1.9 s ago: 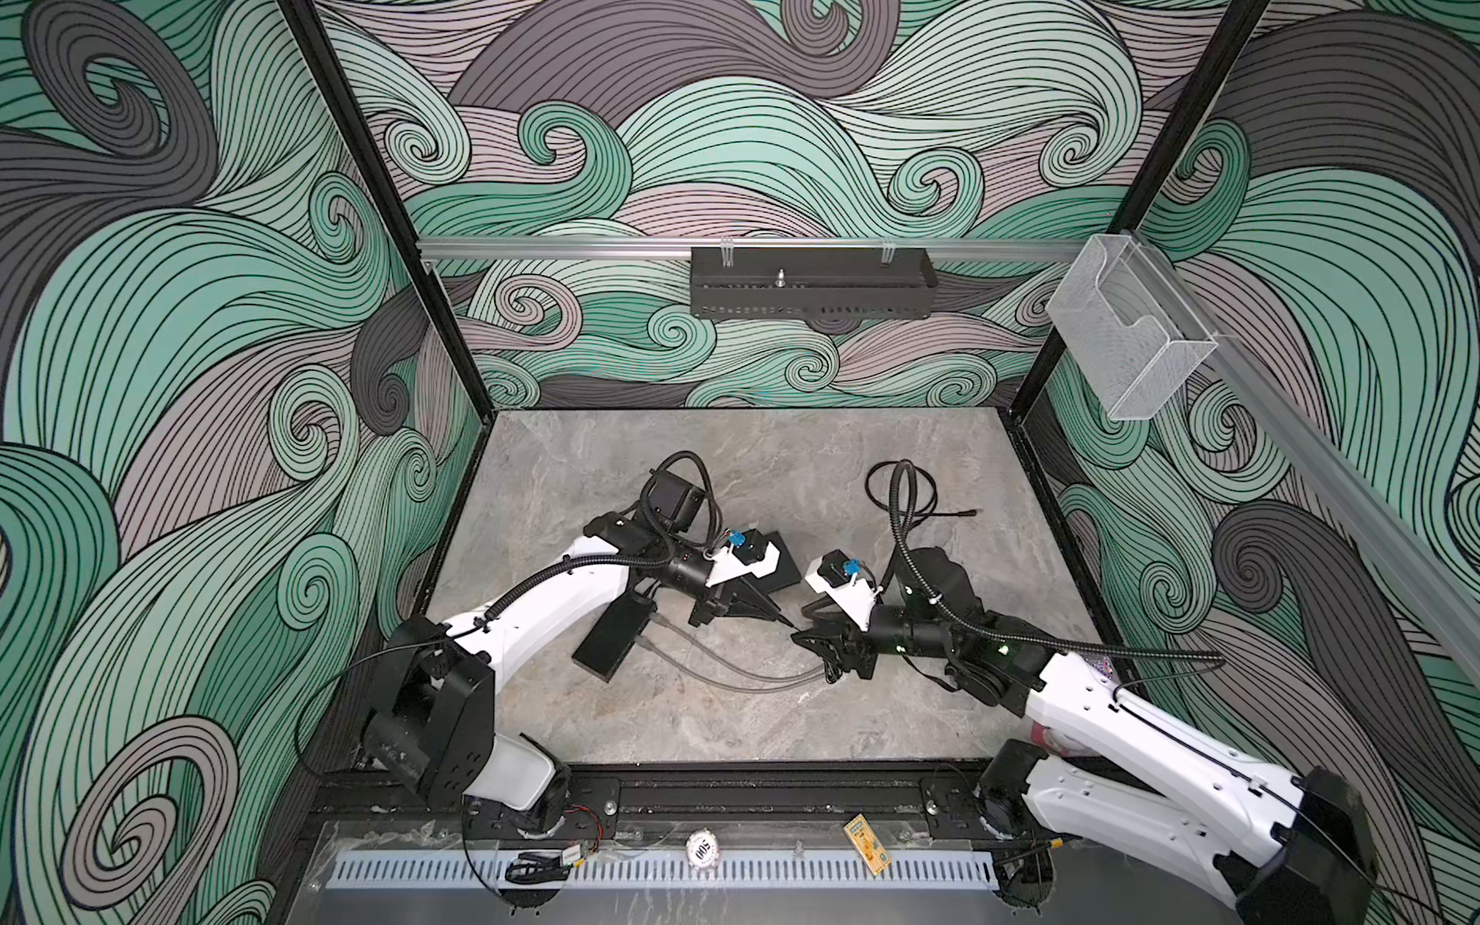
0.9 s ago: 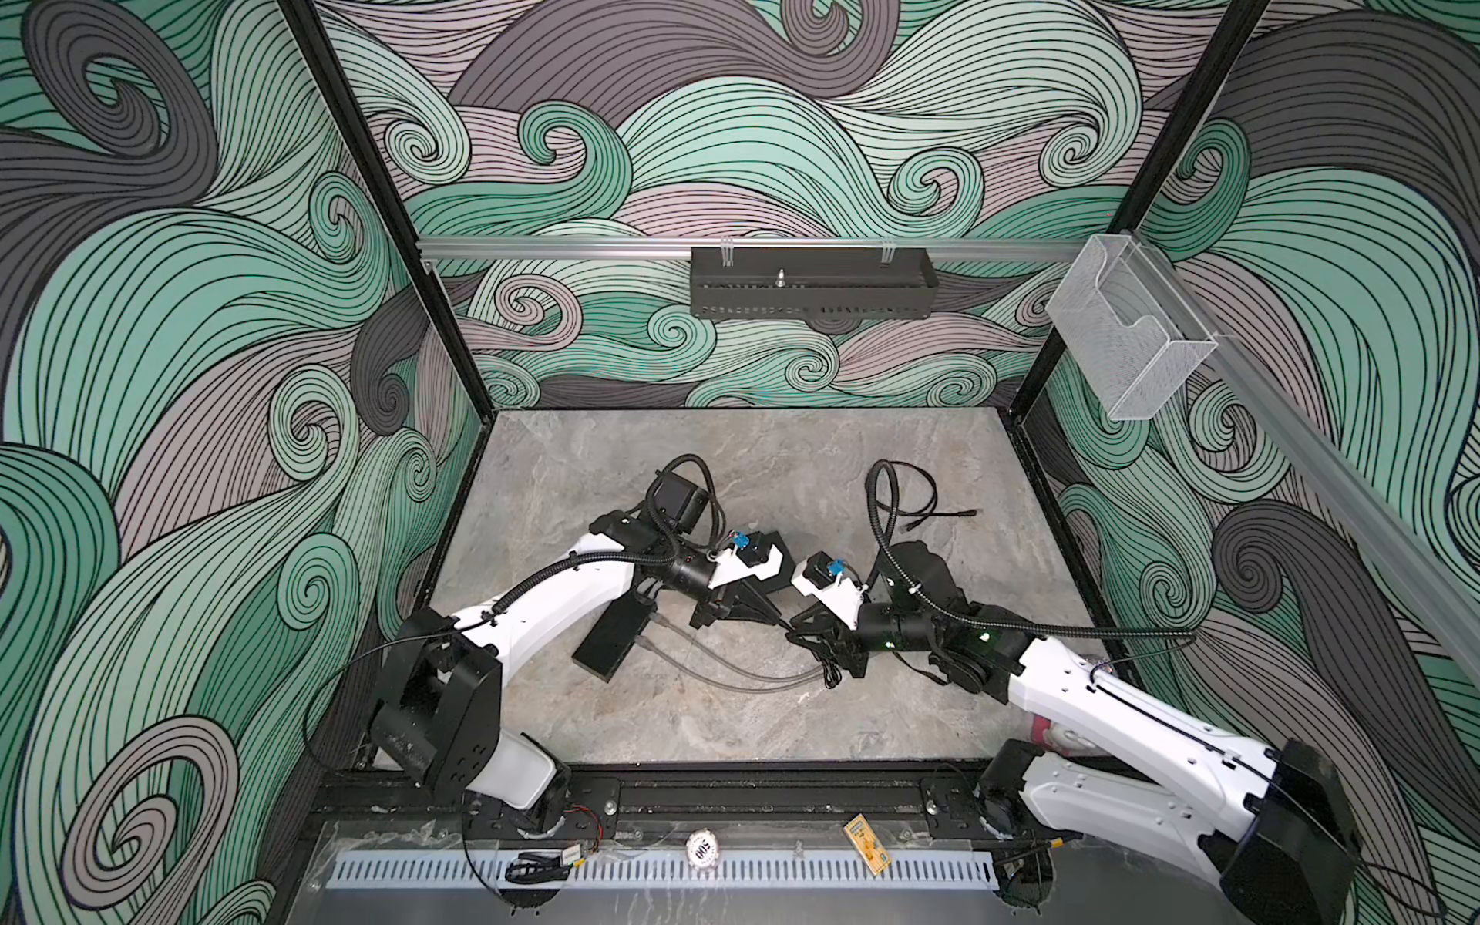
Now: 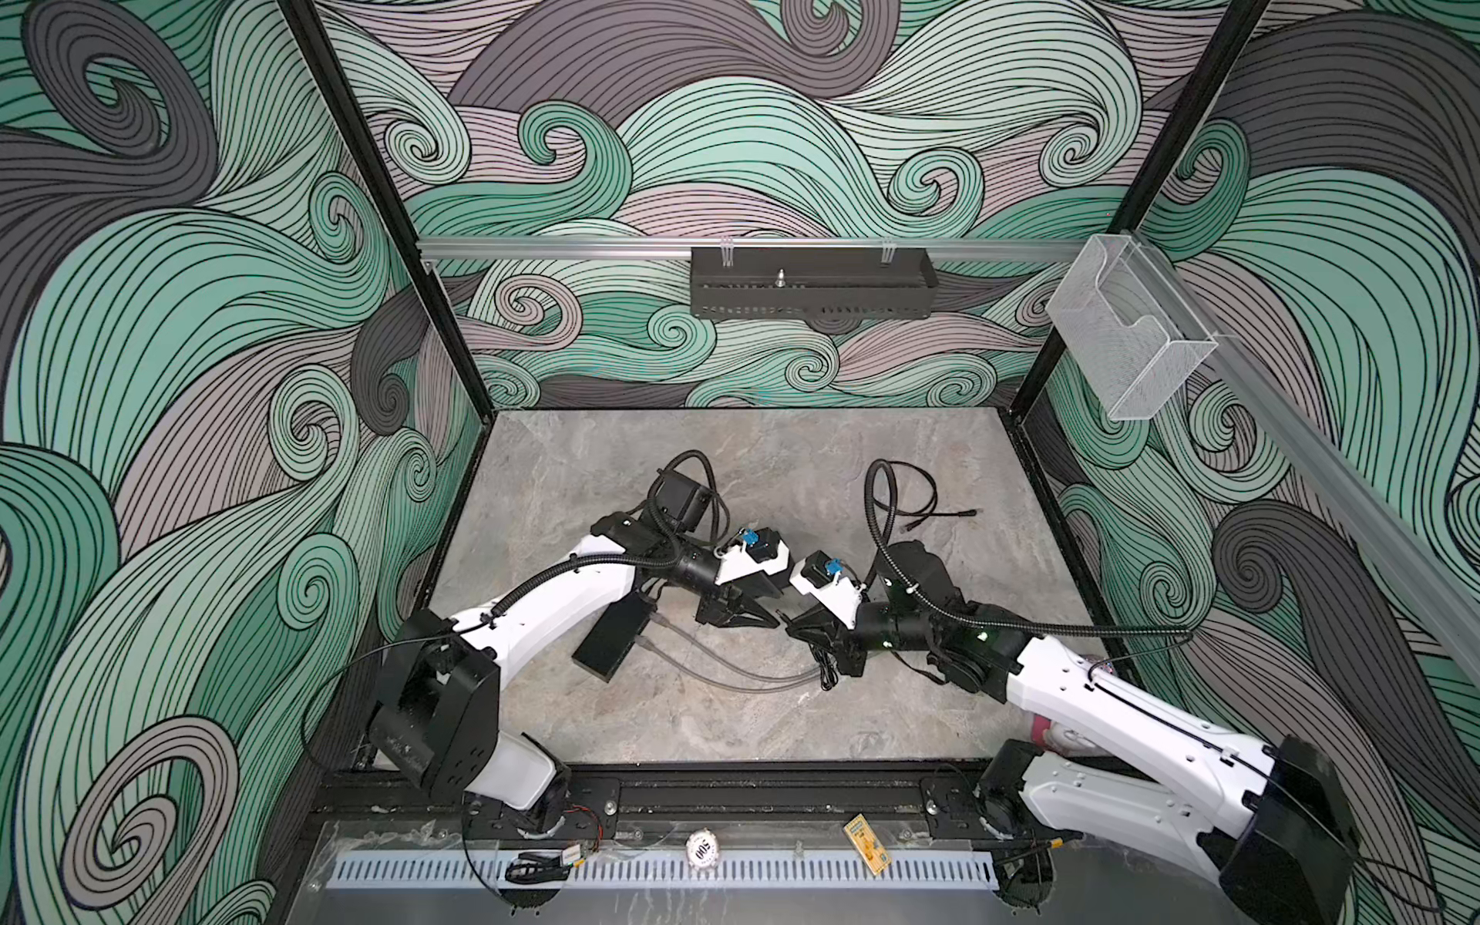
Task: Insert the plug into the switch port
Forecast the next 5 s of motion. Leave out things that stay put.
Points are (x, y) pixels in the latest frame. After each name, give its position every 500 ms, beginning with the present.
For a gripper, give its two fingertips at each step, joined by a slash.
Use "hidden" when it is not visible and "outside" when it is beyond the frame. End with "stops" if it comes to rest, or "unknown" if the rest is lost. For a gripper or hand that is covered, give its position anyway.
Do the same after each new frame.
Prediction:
black power adapter with cord and plug: (828, 668) (840, 588) (855, 558) (846, 552) (840, 550) (842, 557) (846, 564) (848, 573) (842, 596) (853, 593) (848, 570)
robot's left gripper: (780, 596)/(777, 624) (704, 498)/(735, 508) (696, 565)/(724, 563) (703, 604)/(728, 599) (726, 624)/(749, 616) (729, 612)/(751, 603) (722, 614)/(744, 606) (728, 582)/(750, 574) (704, 578)/(725, 569) stops
robot's right gripper: (788, 630)/(789, 628) (848, 492)/(850, 491) (831, 522)/(833, 521) (789, 531)/(790, 531) (768, 531)/(770, 530) (766, 542)/(767, 541) (763, 527)/(764, 526) (792, 579)/(793, 578) (777, 617)/(778, 616) (798, 597)/(799, 596) (802, 554)/(803, 554)

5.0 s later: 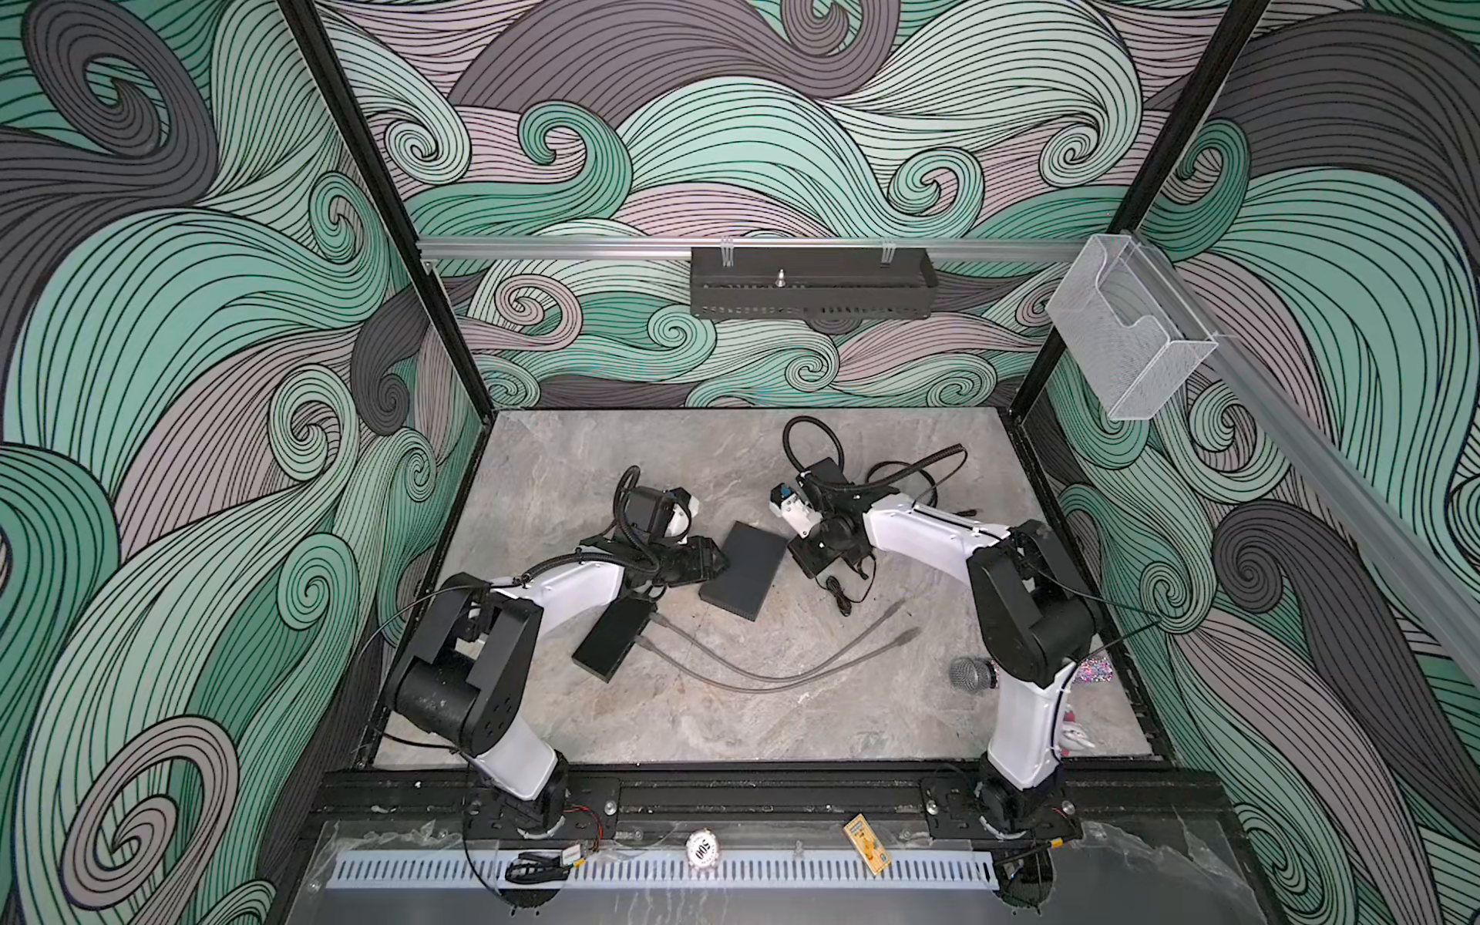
flat black network switch: (745, 569) (745, 569) (731, 597) stops
black power adapter with cord and plug: (849, 571) (839, 550) (844, 573) (865, 599) (859, 600) (853, 601) stops
robot's left gripper: (706, 567)/(727, 563) (696, 582)/(718, 578) (691, 582)/(714, 578) (687, 595)/(711, 590) (692, 583)/(716, 582) (696, 586)/(719, 586) (696, 587)/(720, 586) (697, 587)/(720, 587) (706, 584)/(728, 585) (726, 567)/(741, 569) (726, 567)/(740, 569)
robot's right gripper: (801, 558)/(802, 557) (784, 521)/(785, 520) (781, 581)/(782, 580) (811, 622)/(812, 621) (791, 630)/(792, 629) (782, 622)/(783, 621) (783, 618)/(784, 617) (784, 614)/(786, 613) (784, 611)/(785, 610) stops

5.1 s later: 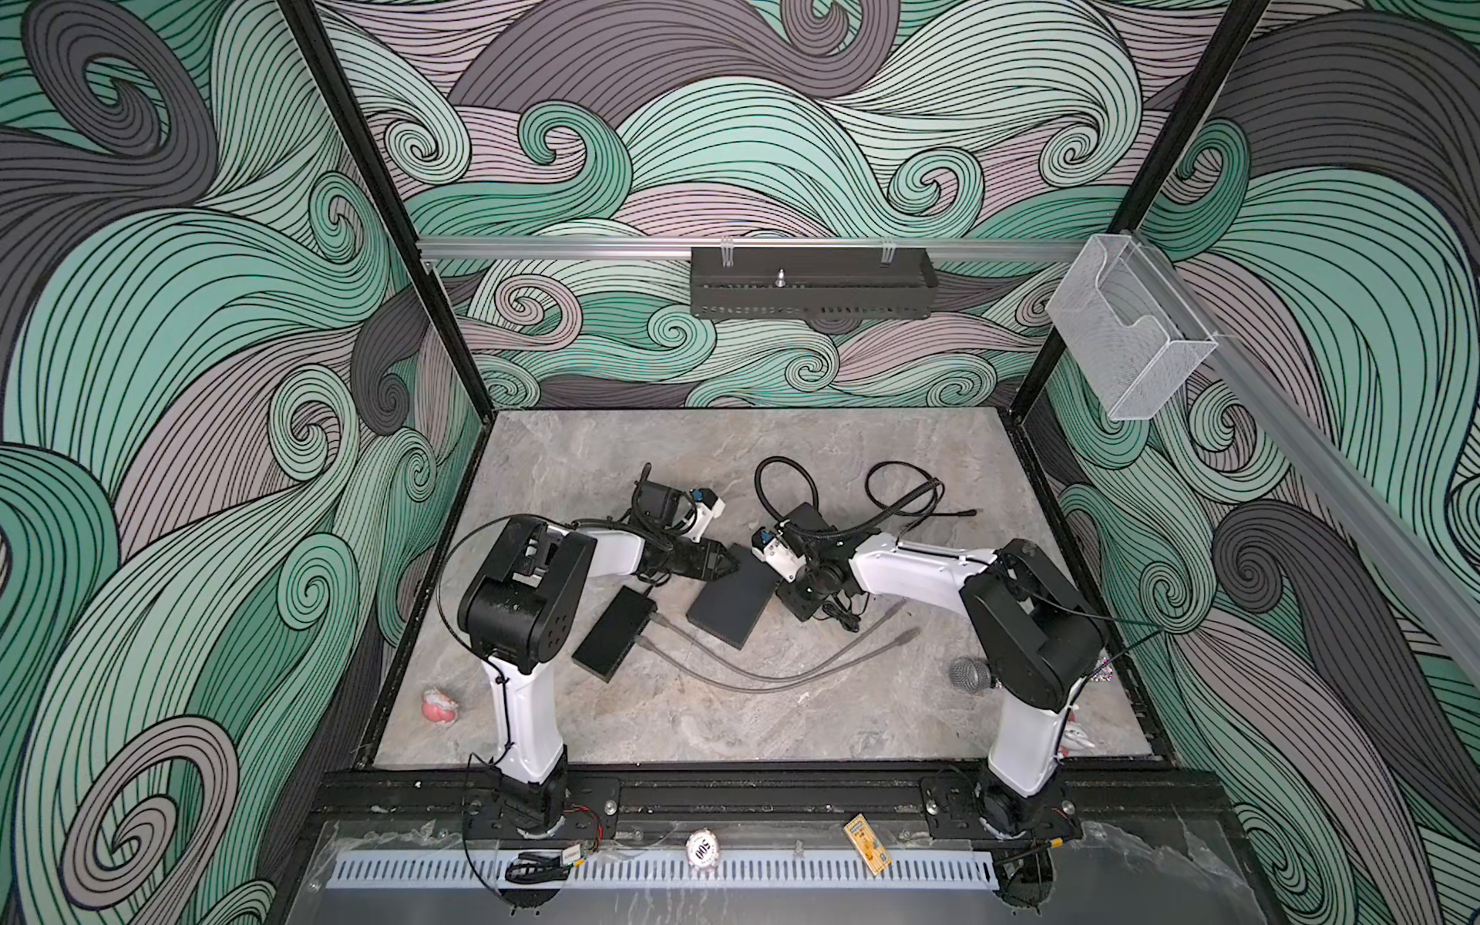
black power adapter with cord and plug: (846, 594) (846, 592) (844, 590) (849, 590) (849, 586) (849, 585) (849, 585) (844, 564) (786, 511) (756, 502) (747, 497)
robot's left gripper: (726, 567)/(740, 569) (727, 567)/(740, 569) (727, 564)/(741, 567) (720, 573)/(736, 575) (708, 575)/(726, 576) (706, 568)/(724, 569) (706, 568)/(724, 569) (705, 566)/(724, 567) (689, 556)/(709, 556) (687, 555)/(708, 555) (680, 594)/(700, 591)
robot's right gripper: (789, 597)/(790, 596) (790, 592)/(791, 590) (790, 588)/(790, 586) (784, 592)/(807, 567) (835, 550)/(888, 547) (834, 533)/(878, 554) (836, 540)/(864, 560) (832, 527)/(846, 536) (754, 479)/(769, 482) (715, 478)/(742, 477) (755, 509)/(784, 510)

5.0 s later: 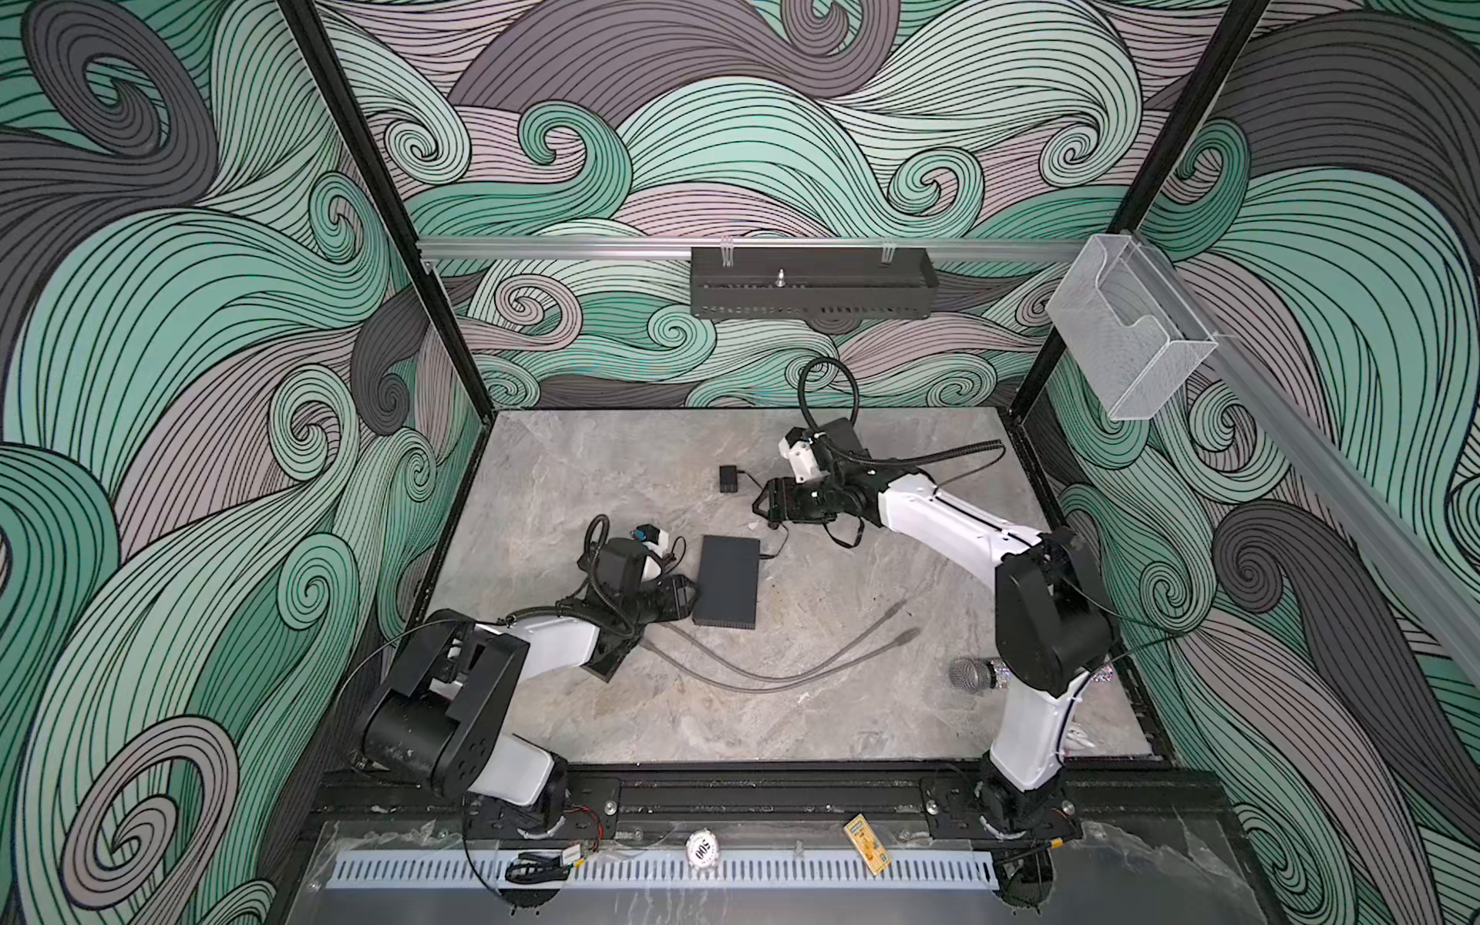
flat black network switch: (726, 580) (726, 580) (726, 580) (733, 583) (756, 584) (762, 584) (757, 583) (755, 577) stops
black power adapter with cord and plug: (747, 497) (747, 497) (747, 497) (747, 497) (742, 496) (740, 495) (740, 495) (733, 496) (719, 500) stops
robot's left gripper: (680, 593)/(700, 591) (702, 630)/(719, 629) (688, 623)/(707, 623) (703, 628)/(723, 629) (757, 626)/(774, 627) (732, 581)/(756, 584) (695, 582)/(722, 582) (712, 597)/(734, 596) (734, 617)/(755, 615) (723, 593)/(747, 593) (720, 605)/(742, 607)
robot's right gripper: (755, 509)/(784, 510) (747, 565)/(772, 572) (741, 563)/(764, 570) (737, 563)/(761, 571) (730, 553)/(754, 558) (780, 548)/(806, 554) (787, 583)/(814, 595) (771, 548)/(795, 561) (740, 514)/(772, 533) (804, 494)/(847, 507) (907, 520)/(919, 532)

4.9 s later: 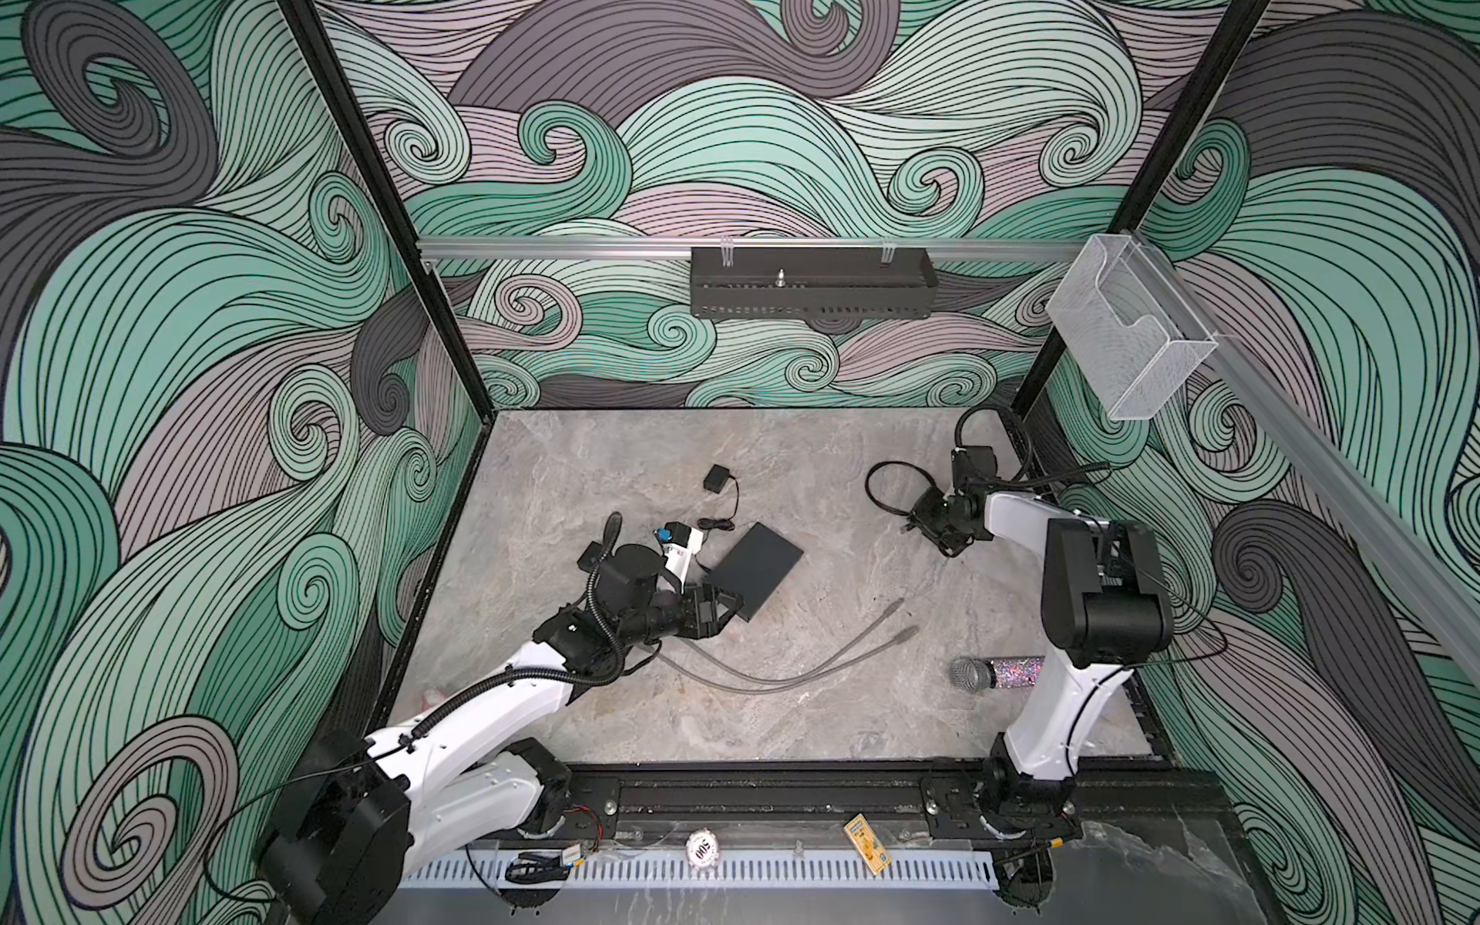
coiled black ethernet cable: (909, 493) (909, 493) (909, 493) (909, 493) (907, 494) (906, 519) stops
robot's left gripper: (720, 599)/(743, 601) (711, 617)/(734, 620) (710, 617)/(733, 621) (708, 620)/(731, 623) (705, 619)/(727, 623) (702, 623)/(724, 627) (700, 599)/(724, 607) (696, 576)/(723, 589) (689, 583)/(714, 597) stops
robot's right gripper: (909, 517)/(924, 530) (921, 520)/(939, 536) (955, 493)/(972, 513) (955, 506)/(972, 521) (956, 510)/(964, 518) (963, 509)/(965, 511) (927, 451)/(934, 452) (938, 485)/(967, 493) (939, 498)/(964, 505) (951, 490)/(962, 493) (952, 490)/(956, 491)

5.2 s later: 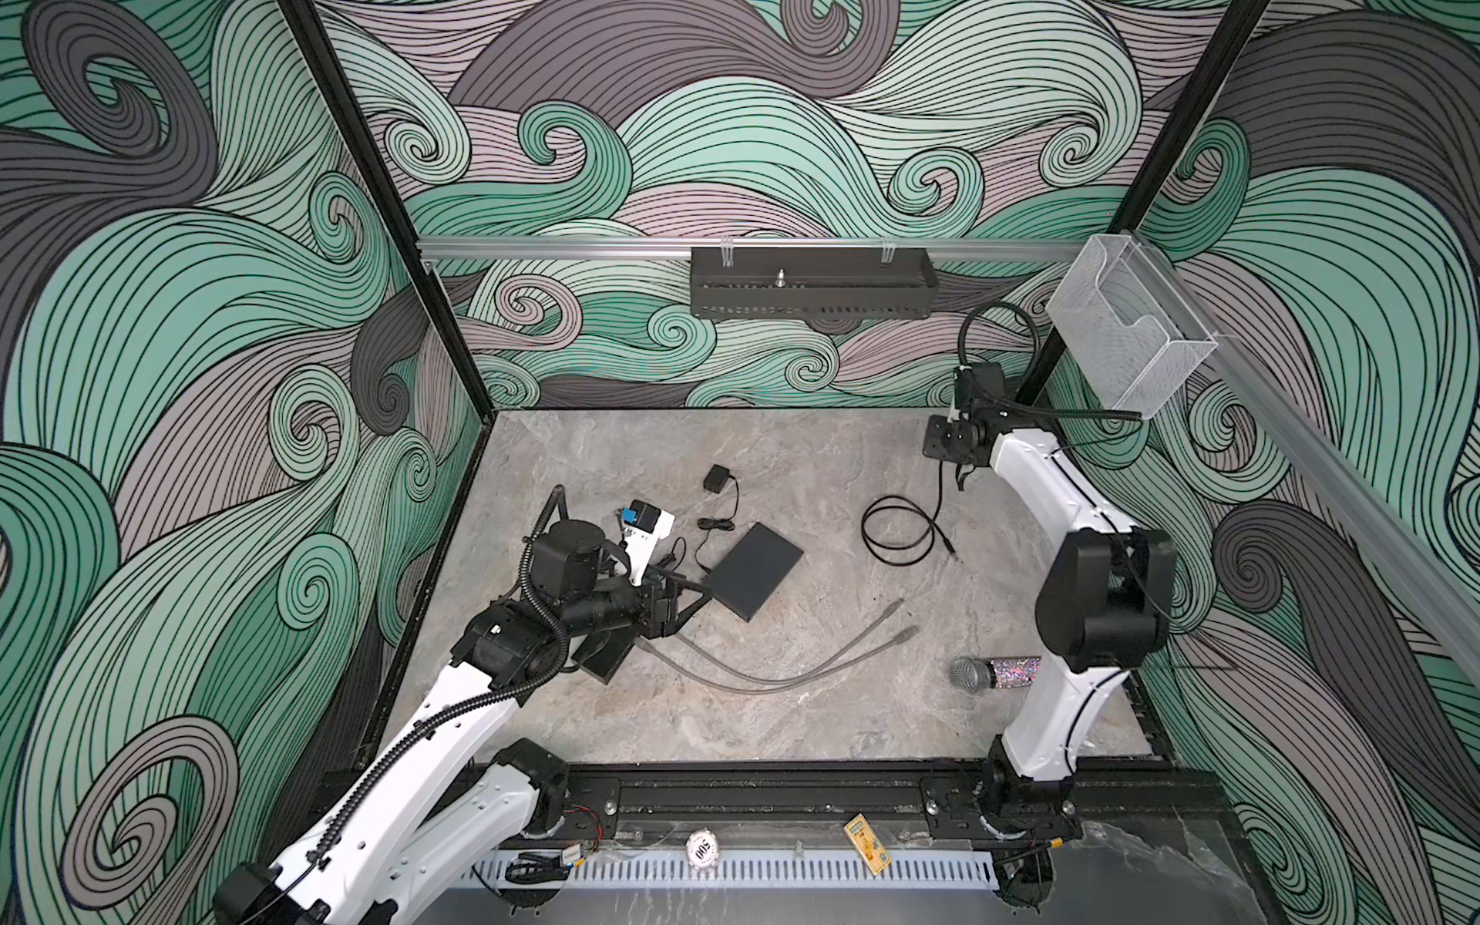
coiled black ethernet cable: (906, 523) (832, 587) (811, 674) (800, 708) (798, 708) (798, 705) (798, 705) (798, 705) (798, 705) (795, 699) (790, 689)
robot's left gripper: (685, 580)/(710, 592) (690, 581)/(713, 593) (706, 576)/(724, 579) (723, 576)/(737, 576) (733, 611)/(752, 602) (734, 622)/(752, 615) (737, 623)/(750, 619) (738, 625)/(747, 622) (740, 625)/(744, 624) (740, 618)/(743, 621) (740, 634)/(741, 641)
robot's right gripper: (942, 444)/(947, 445) (876, 487)/(881, 485) (811, 594)/(813, 588) (774, 652)/(775, 647) (749, 646)/(750, 640) (754, 629)/(756, 624) (749, 629)/(750, 623) (749, 626)/(750, 620) (748, 625)/(750, 619) (783, 657)/(790, 618) (788, 693)/(788, 659)

